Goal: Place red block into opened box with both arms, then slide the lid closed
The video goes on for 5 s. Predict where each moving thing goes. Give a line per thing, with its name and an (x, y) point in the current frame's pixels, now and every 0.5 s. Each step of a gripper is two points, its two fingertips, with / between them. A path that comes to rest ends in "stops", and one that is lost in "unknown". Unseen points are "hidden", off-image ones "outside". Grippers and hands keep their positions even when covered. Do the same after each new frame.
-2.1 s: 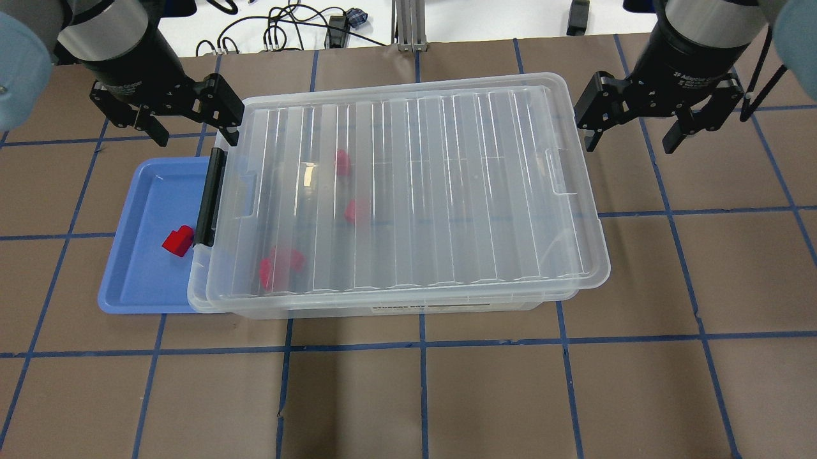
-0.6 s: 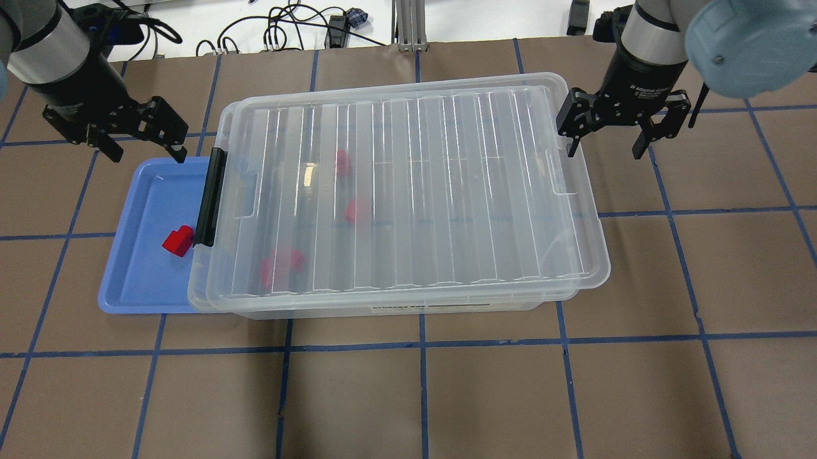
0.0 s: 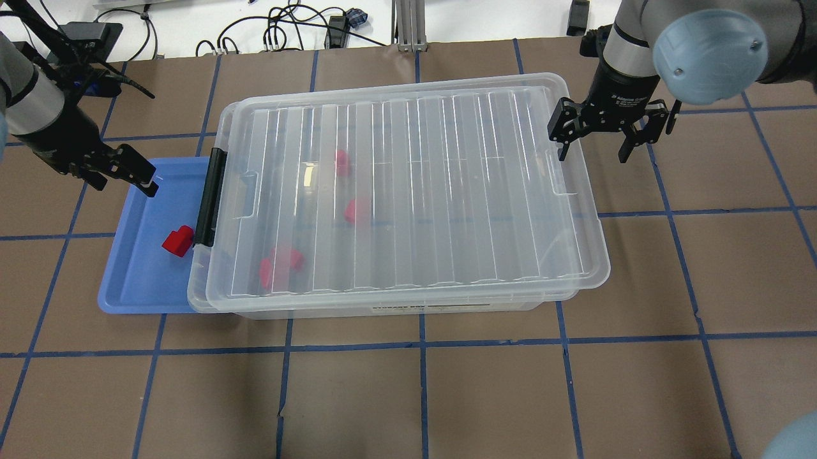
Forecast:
clear plastic lid: (403, 191) (406, 191) (409, 191) (421, 191) (438, 191) (458, 189) (480, 188) (503, 186) (516, 186) (523, 185) (530, 184)
red block: (179, 241) (179, 241) (179, 241) (179, 241) (178, 241) (178, 241) (167, 229) (146, 203) (161, 186) (201, 183) (240, 181)
robot's left gripper: (110, 191)/(156, 197) (136, 209)/(177, 217) (152, 223)/(189, 232) (150, 231)/(187, 239) (156, 241)/(192, 248) (163, 238)/(192, 243) (172, 234)/(186, 237) (143, 199)/(158, 201) (150, 176)/(167, 177) (195, 173)/(214, 172) (239, 181)/(258, 180)
robot's right gripper: (564, 157)/(620, 160) (576, 157)/(631, 161) (576, 159)/(630, 163) (587, 155)/(641, 159) (605, 146)/(660, 152) (621, 143)/(676, 149) (642, 141)/(697, 146) (666, 141)/(722, 144) (677, 139)/(734, 142) (685, 139)/(742, 140) (689, 139)/(746, 139)

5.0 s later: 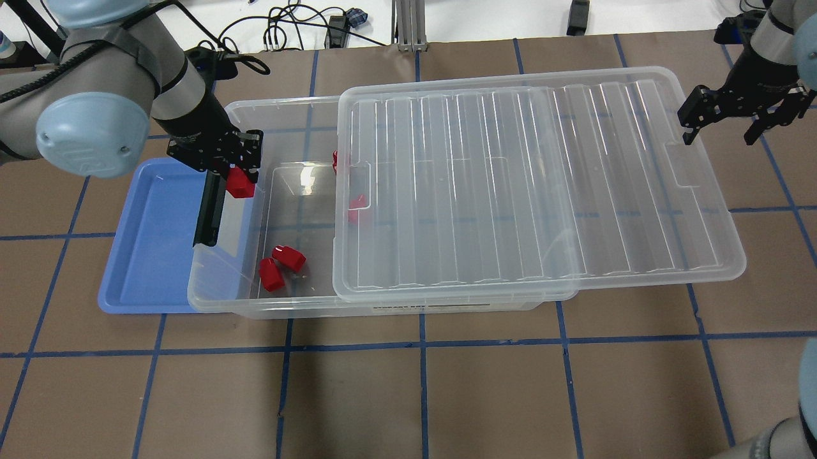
red block: (239, 181) (262, 190) (284, 200) (286, 212) (291, 220) (304, 233) stops
robot's left gripper: (238, 181)/(257, 179) (253, 188)/(272, 186) (278, 198)/(296, 197) (281, 211)/(298, 210) (284, 218)/(301, 217) (270, 210)/(310, 207) (250, 176)/(299, 173) (215, 139)/(273, 135) (177, 122)/(240, 119) (168, 124)/(230, 123) (174, 134)/(236, 133)
robot's right gripper: (689, 139)/(746, 140) (697, 127)/(757, 127) (707, 110)/(772, 110) (688, 104)/(756, 101) (682, 109)/(749, 107) (681, 109)/(748, 107) (681, 109)/(748, 107) (680, 110)/(747, 108) (689, 116)/(754, 114) (720, 122)/(782, 121) (717, 138)/(776, 137)

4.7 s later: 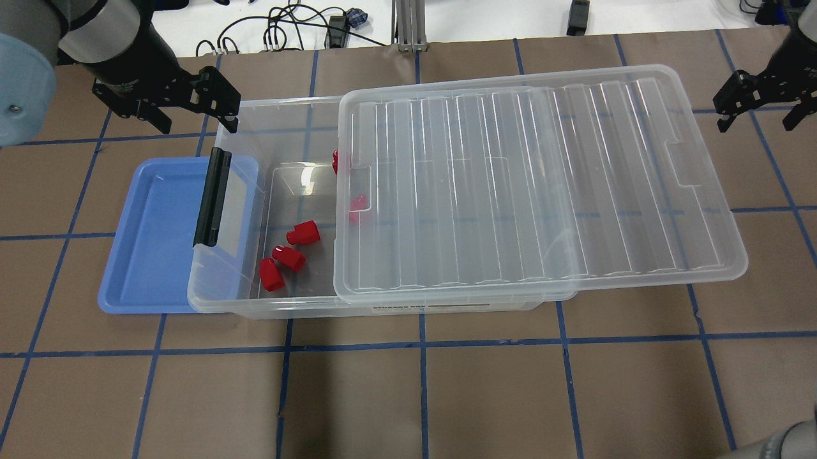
clear plastic lid: (531, 184) (531, 184) (529, 184) (508, 185) (473, 187) (439, 190) (420, 191) (413, 191) stops
robot's right gripper: (723, 126)/(784, 125) (714, 144)/(773, 144) (708, 151)/(766, 151) (691, 152)/(749, 154) (654, 148)/(712, 152) (621, 147)/(679, 153) (603, 147)/(660, 154) (595, 147)/(651, 155) (594, 143)/(651, 150) (608, 131)/(672, 139) (582, 139)/(650, 145)

